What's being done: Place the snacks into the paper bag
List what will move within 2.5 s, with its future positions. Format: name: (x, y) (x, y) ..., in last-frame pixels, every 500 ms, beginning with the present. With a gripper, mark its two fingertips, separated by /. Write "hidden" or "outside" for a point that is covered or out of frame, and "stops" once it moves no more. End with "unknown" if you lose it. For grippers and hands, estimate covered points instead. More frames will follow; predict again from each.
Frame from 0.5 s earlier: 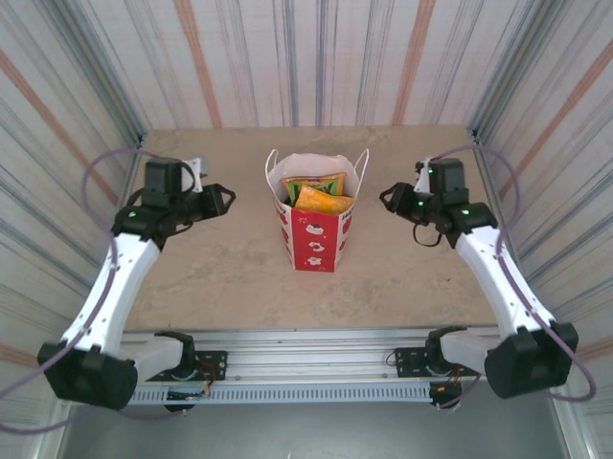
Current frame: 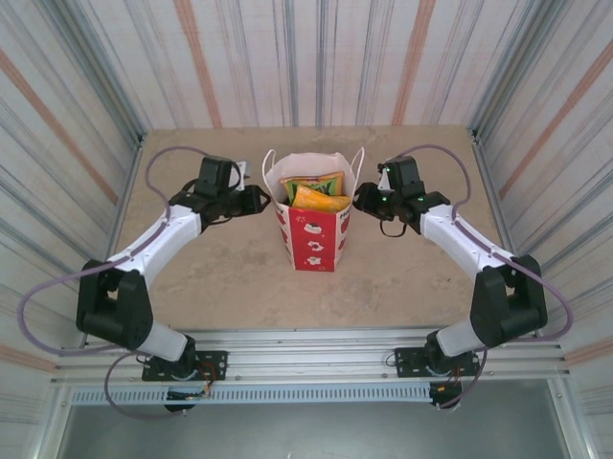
robot's left gripper: (259, 202)/(270, 200) (276, 195)/(288, 194) (205, 196)/(234, 187) (186, 224)/(218, 222) (186, 218)/(218, 218) (189, 215)/(221, 215)
robot's right gripper: (350, 199)/(362, 204) (340, 190)/(353, 195) (379, 183)/(408, 193) (410, 221)/(441, 227) (403, 214)/(433, 216) (406, 212)/(436, 215)

